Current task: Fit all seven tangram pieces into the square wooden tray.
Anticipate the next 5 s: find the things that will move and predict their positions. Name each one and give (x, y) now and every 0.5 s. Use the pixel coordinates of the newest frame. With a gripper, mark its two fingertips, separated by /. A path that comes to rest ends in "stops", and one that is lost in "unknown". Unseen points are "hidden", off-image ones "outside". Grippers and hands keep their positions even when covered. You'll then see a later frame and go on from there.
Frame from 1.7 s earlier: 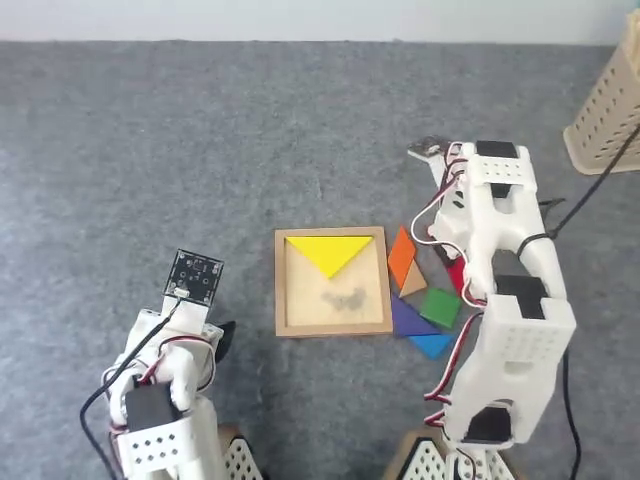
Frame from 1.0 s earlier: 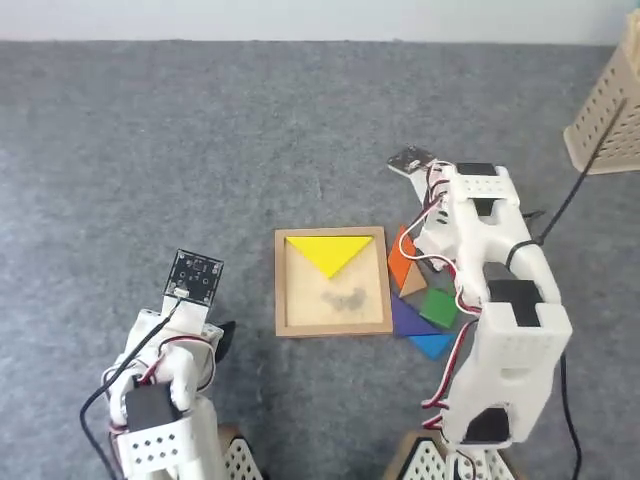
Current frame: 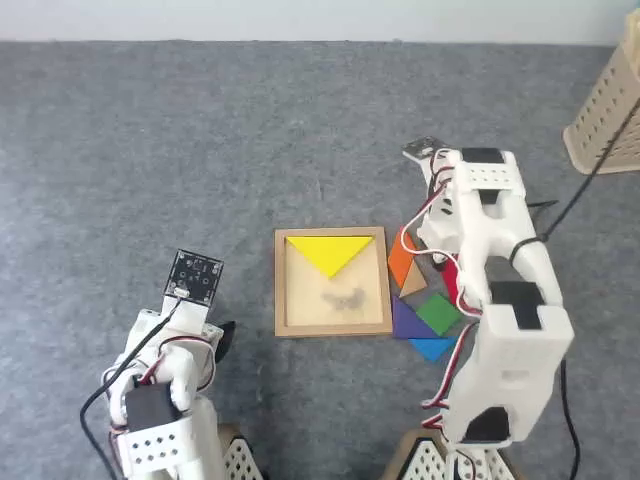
red triangle: (463, 274) (466, 277) (467, 278) (468, 277) (467, 275) (469, 275) (468, 273) (469, 273) (469, 271) (462, 266) (402, 271)
right gripper: (441, 269)/(479, 253) (445, 277)/(482, 260) (445, 278)/(483, 263) (442, 276)/(481, 261) (432, 275)/(474, 258) (444, 275)/(482, 260) (447, 261)/(485, 249) (445, 270)/(483, 256) (447, 268)/(480, 256) (442, 271)/(476, 258) (383, 277)/(417, 264)

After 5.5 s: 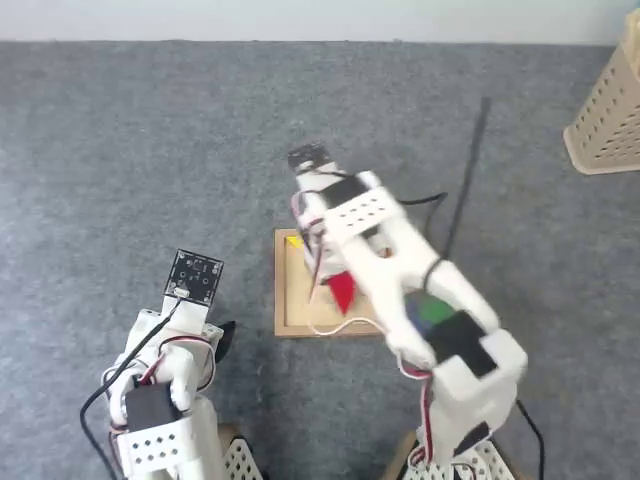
red triangle: (343, 275) (333, 279) (323, 283) (315, 286) (314, 285) (317, 286) (303, 278) stops
right gripper: (324, 283)/(357, 270) (314, 285)/(348, 273) (304, 287)/(338, 276) (302, 287)/(336, 277) (334, 284)/(362, 271) (337, 291)/(360, 277) (326, 287)/(346, 274) (317, 270)/(338, 257) (307, 261)/(327, 248) (306, 257)/(325, 244) (315, 250)/(335, 237)

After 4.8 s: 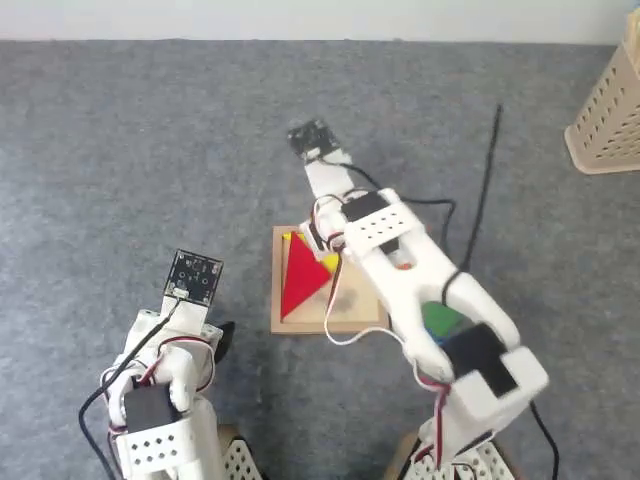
right gripper: (322, 245)/(342, 233) (304, 260)/(324, 246) (326, 282)/(344, 269) (329, 299)/(346, 285) (334, 296)/(351, 282) (360, 283)/(379, 271) (394, 269)/(414, 260) (429, 255)/(450, 248) (416, 255)/(438, 248) (379, 263)/(403, 253) (386, 261)/(409, 253)

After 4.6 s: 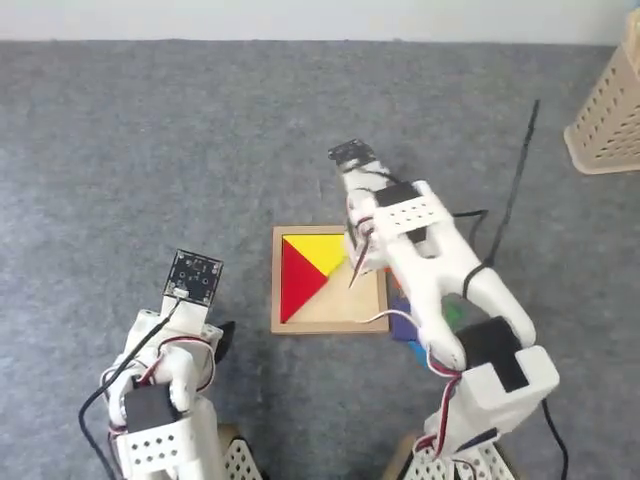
orange parallelogram: (401, 257) (407, 257) (414, 256) (404, 262) (383, 271) (369, 282) (368, 286) (367, 286) (367, 286) (363, 285) (355, 287)
right gripper: (374, 264)/(398, 254) (387, 261)/(410, 252) (401, 257)/(423, 251) (393, 263)/(415, 255) (373, 273)/(395, 265) (357, 282)/(380, 272) (358, 279)/(383, 270) (390, 279)/(415, 273) (383, 285)/(408, 276) (372, 292)/(393, 281) (367, 295)/(387, 284)

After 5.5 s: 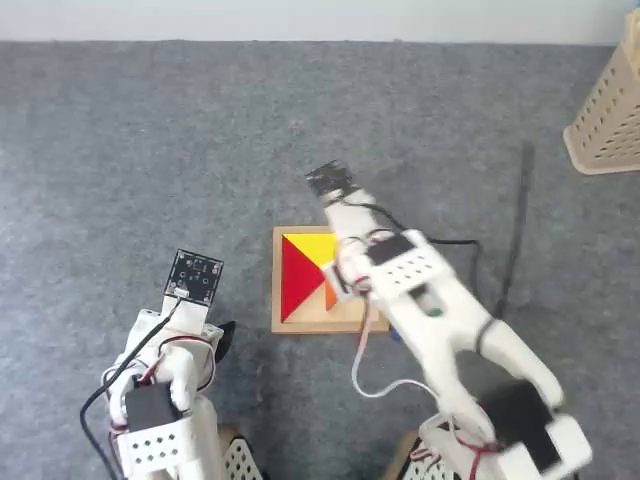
orange parallelogram: (339, 281) (339, 281) (339, 281) (339, 281) (329, 293) (319, 305) (316, 310) stops
right gripper: (348, 286)/(367, 274) (352, 297)/(371, 285) (350, 290)/(368, 279) (333, 268)/(349, 259) (328, 290)/(344, 279) (323, 312)/(339, 299) (334, 305)/(351, 293) (406, 284)/(427, 279) (418, 286)/(443, 284) (420, 294)/(446, 286) (414, 287)/(439, 280)

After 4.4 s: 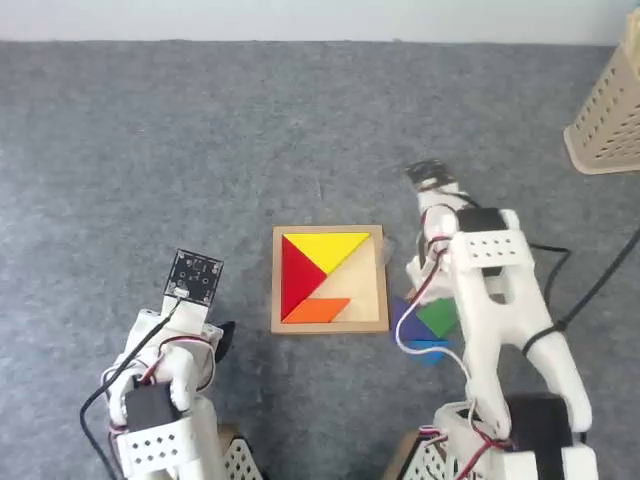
small tan triangle: (422, 286) (421, 281) (420, 276) (419, 271) (416, 265) (414, 261) hidden hidden hidden hidden (327, 289)
right gripper: (421, 295)/(447, 287) (416, 289)/(441, 281) (410, 282)/(434, 275) (409, 278)/(430, 272) (407, 272)/(426, 267) (394, 271)/(410, 265) (366, 283)/(378, 271) (339, 294)/(345, 278) (327, 298)/(330, 280) (328, 295)/(332, 277) (331, 290)/(339, 272)

